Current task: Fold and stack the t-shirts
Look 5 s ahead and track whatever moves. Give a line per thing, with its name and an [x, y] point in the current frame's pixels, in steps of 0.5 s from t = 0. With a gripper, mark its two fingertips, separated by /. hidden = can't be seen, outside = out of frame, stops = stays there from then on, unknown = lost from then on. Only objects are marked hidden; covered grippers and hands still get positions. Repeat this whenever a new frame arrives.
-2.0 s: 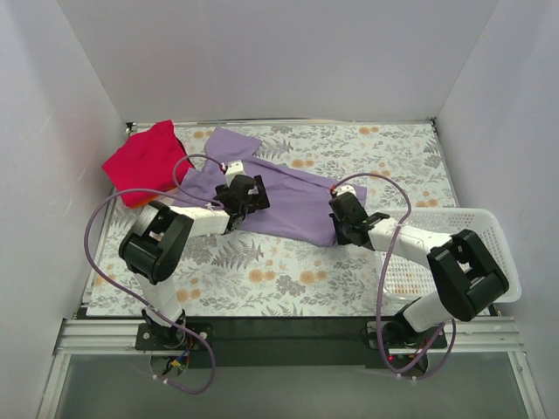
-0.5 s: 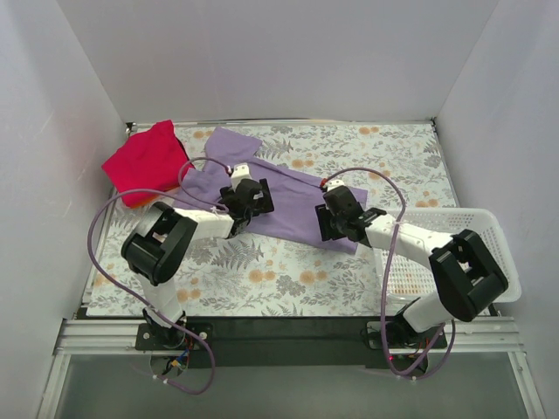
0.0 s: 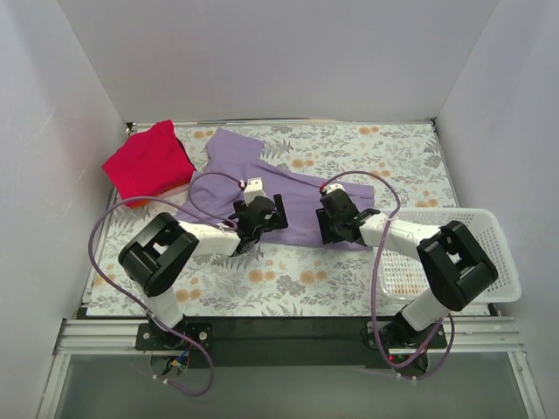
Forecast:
robot's left gripper: [258, 220]/[284, 217] [265, 229]/[294, 226] [218, 185]/[245, 174] [193, 197]/[215, 184] [198, 202]/[215, 192] [204, 199]/[207, 198] [198, 192]/[201, 191] [193, 200]/[196, 198] [195, 182]/[221, 171] [219, 152]/[243, 144] [222, 146]/[245, 140]
robot's right gripper: [325, 236]/[337, 233] [328, 234]/[341, 230] [326, 232]/[339, 229] [324, 230]/[337, 227] [323, 230]/[336, 226] [323, 230]/[336, 227] [322, 234]/[335, 231] [322, 236]/[335, 232] [322, 236]/[335, 232] [318, 236]/[330, 233] [311, 239]/[323, 235]

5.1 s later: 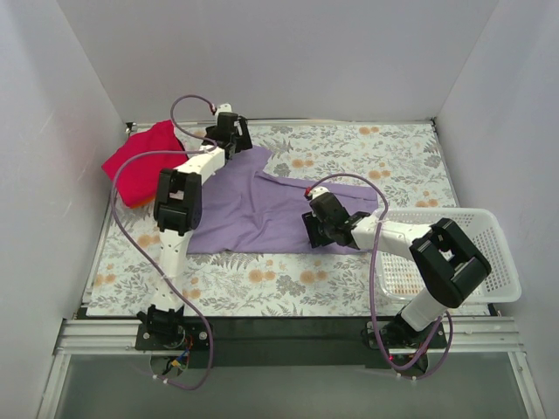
robot's left gripper: [225, 148]/[245, 143] [233, 149]/[241, 148] [235, 148]/[238, 148] [229, 158]/[231, 157] [216, 164]/[220, 163] [232, 148]/[248, 146] [236, 149]/[250, 148] [242, 149]/[245, 149] [236, 142]/[239, 142] [227, 133]/[230, 132] [229, 134]/[232, 133]
robot's right gripper: [311, 240]/[323, 235] [308, 239]/[320, 235] [308, 241]/[320, 236] [308, 236]/[320, 231] [311, 232]/[324, 227] [312, 232]/[325, 227] [312, 234]/[325, 229] [312, 233]/[326, 229] [320, 205]/[336, 201] [349, 191]/[365, 190] [361, 190]/[375, 189]

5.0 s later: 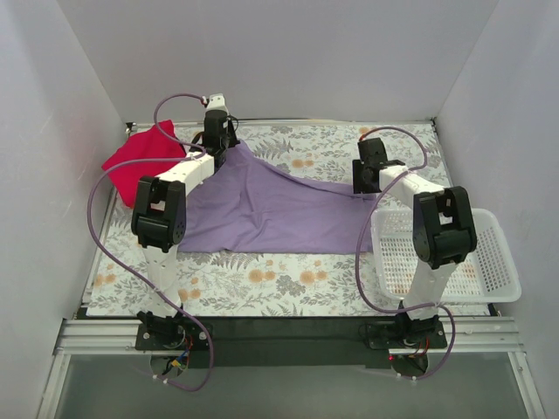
purple t-shirt: [266, 209] [266, 209] [266, 209] [267, 209] [268, 211] [268, 217] [268, 220] stops
robot's left gripper: [229, 134]/[232, 133] [229, 134]/[232, 133] [229, 134]/[232, 133] [223, 136]/[226, 135] [215, 147]/[218, 146] [209, 162]/[212, 162] [206, 180]/[209, 179] [205, 190]/[208, 189] [205, 191]/[208, 190] [192, 204]/[218, 195] [201, 189]/[221, 181]
robot's right gripper: [361, 190]/[375, 190] [362, 196]/[374, 195] [367, 196]/[370, 196] [370, 188]/[372, 188] [372, 186]/[374, 186] [364, 197]/[366, 197] [367, 209]/[369, 208] [367, 209]/[371, 208] [360, 206]/[382, 203] [347, 205]/[367, 201] [314, 216]/[333, 209]

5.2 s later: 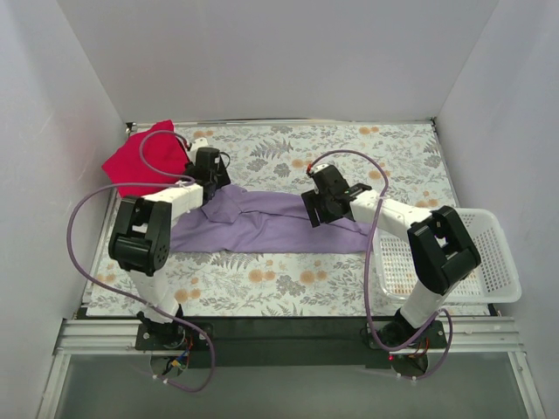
robot's left gripper: [205, 183]/[221, 177] [209, 190]/[216, 187] [210, 193]/[212, 192] [206, 194]/[210, 193] [201, 198]/[215, 192] [205, 202]/[215, 199] [205, 202]/[209, 200] [195, 215]/[198, 214] [178, 229]/[195, 218] [183, 223]/[209, 209] [210, 218]/[237, 207]
robot's right gripper: [314, 221]/[333, 214] [314, 221]/[332, 214] [314, 223]/[333, 217] [314, 227]/[333, 221] [314, 227]/[333, 220] [314, 227]/[333, 220] [315, 227]/[333, 220] [315, 226]/[334, 220] [315, 226]/[333, 220] [319, 225]/[338, 218] [324, 235]/[343, 229]

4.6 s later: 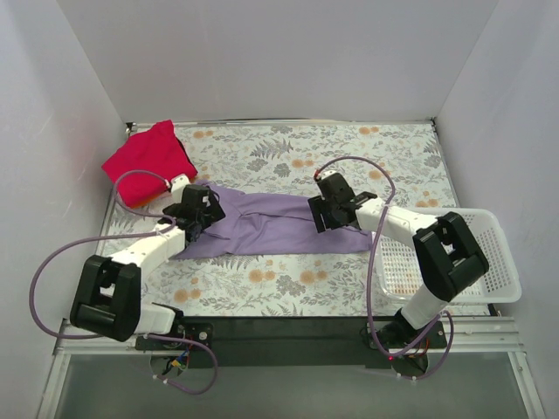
purple t-shirt: [267, 223] [276, 218] [277, 218] [278, 223] [278, 223] [278, 223] [280, 222] [281, 226] stops
robot's left gripper: [190, 225]/[216, 211] [213, 212]/[239, 200] [225, 190]/[251, 181] [237, 170]/[264, 164] [245, 174]/[272, 170] [245, 188]/[272, 183] [262, 177]/[289, 176] [262, 191]/[291, 191] [253, 192]/[284, 190] [257, 227]/[287, 227] [251, 273]/[283, 271]
robot's right gripper: [320, 225]/[340, 219] [323, 236]/[342, 230] [302, 251]/[320, 243] [289, 280]/[306, 268] [305, 258]/[326, 247] [314, 262]/[334, 252] [301, 277]/[320, 268] [296, 278]/[315, 266] [304, 205]/[326, 198] [306, 211]/[326, 204] [312, 269]/[330, 260]

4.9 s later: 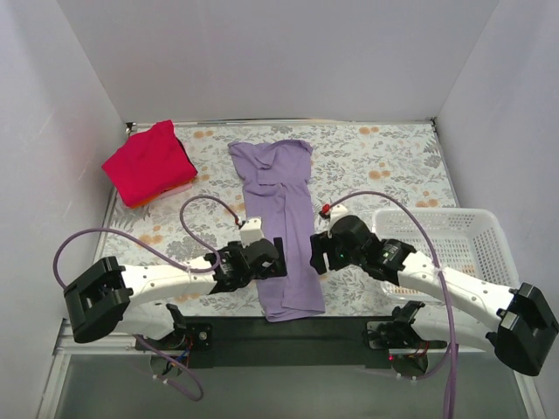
purple t-shirt: [281, 227] [281, 227] [281, 227] [281, 227] [281, 227] [279, 230] [279, 237] [278, 227] [277, 214] [277, 210] [277, 206]
robot's left gripper: [253, 264]/[285, 262] [251, 299]/[283, 299] [252, 304]/[277, 305] [257, 310]/[277, 312] [266, 311]/[273, 312] [271, 318]/[275, 318] [266, 325]/[269, 325] [261, 308]/[265, 308] [259, 262]/[262, 262] [255, 225]/[258, 224] [255, 211]/[258, 210]
robot's right gripper: [311, 261]/[329, 252] [312, 296]/[330, 288] [314, 303]/[331, 296] [311, 309]/[328, 304] [315, 308]/[323, 306] [316, 311]/[318, 310] [319, 320]/[321, 319] [314, 291]/[316, 290] [312, 262]/[314, 261] [300, 225]/[302, 224] [299, 205]/[301, 204]

